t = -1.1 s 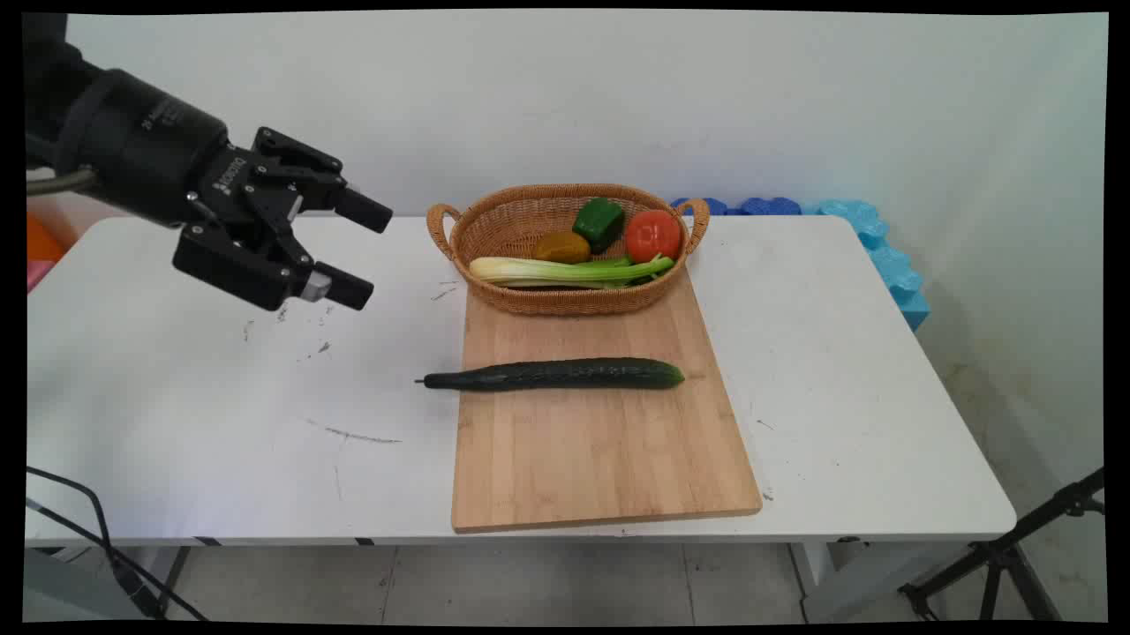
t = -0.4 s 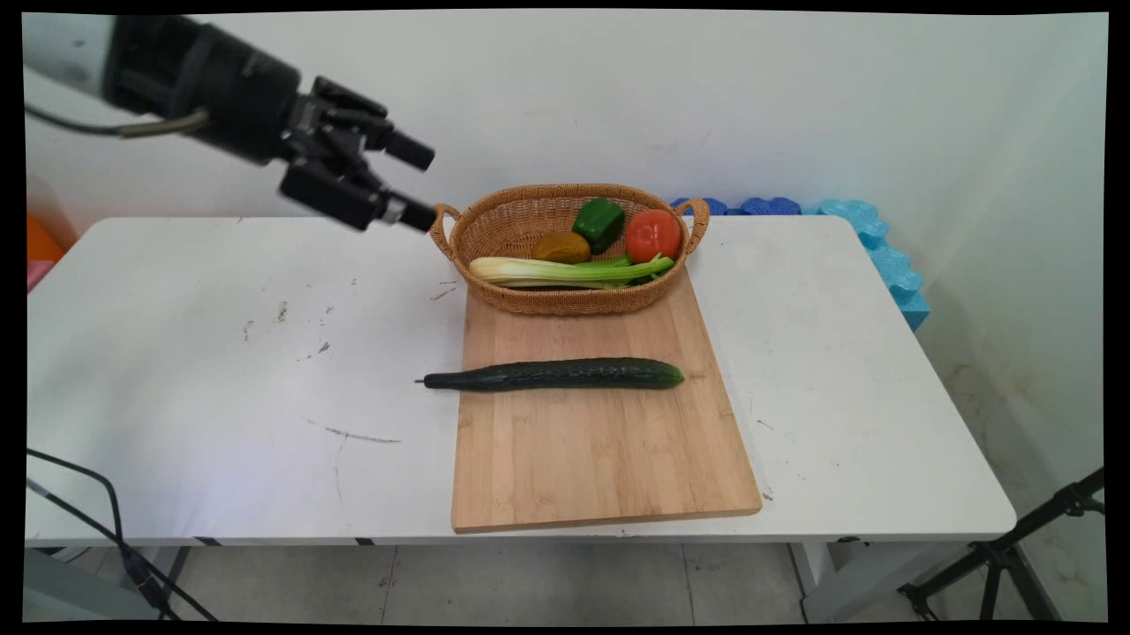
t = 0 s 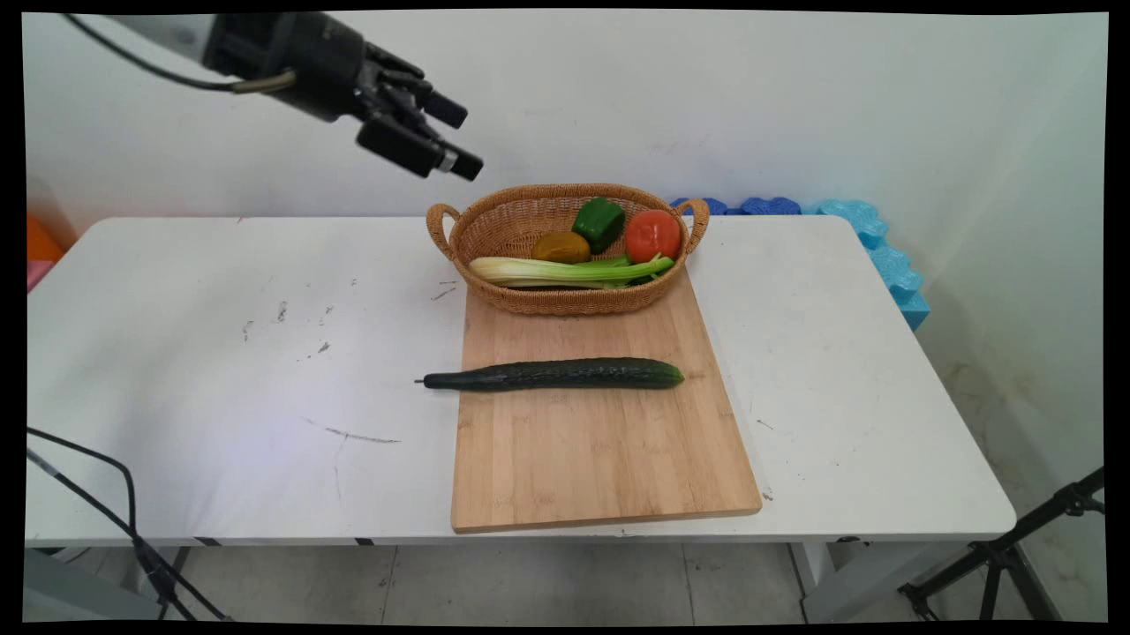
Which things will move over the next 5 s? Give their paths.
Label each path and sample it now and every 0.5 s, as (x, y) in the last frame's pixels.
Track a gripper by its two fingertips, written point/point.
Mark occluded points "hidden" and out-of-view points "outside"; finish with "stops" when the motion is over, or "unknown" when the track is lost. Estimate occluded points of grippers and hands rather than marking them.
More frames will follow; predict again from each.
black two-finger gripper: (478, 169)/(463, 118) (495, 156)/(474, 112) (498, 175)/(479, 134) (502, 200)/(484, 162) (520, 219)/(502, 185) (539, 232)/(521, 200) (551, 242)/(534, 210) (558, 249)/(541, 217) (562, 252)/(546, 223) (564, 254)/(552, 230) (566, 255)/(554, 232)

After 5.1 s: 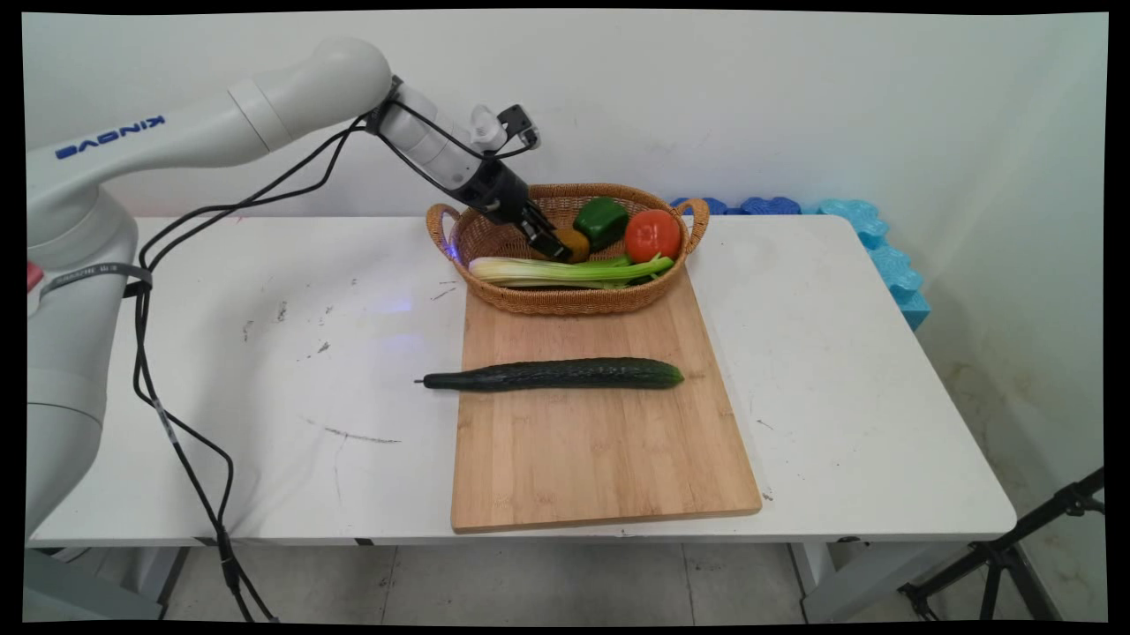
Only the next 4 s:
brown kiwi fruit: (563, 247) (563, 216) (574, 195) (595, 222) (618, 266) (621, 319) (621, 374) (621, 402) (623, 412)
black two-finger gripper: (567, 256)/(554, 233) (569, 225)/(556, 202) (582, 201)/(568, 178) (604, 229)/(589, 203) (627, 274)/(611, 245) (629, 329)/(616, 297) (627, 385)/(618, 351) (627, 416)/(619, 379) (629, 425)/(621, 389)

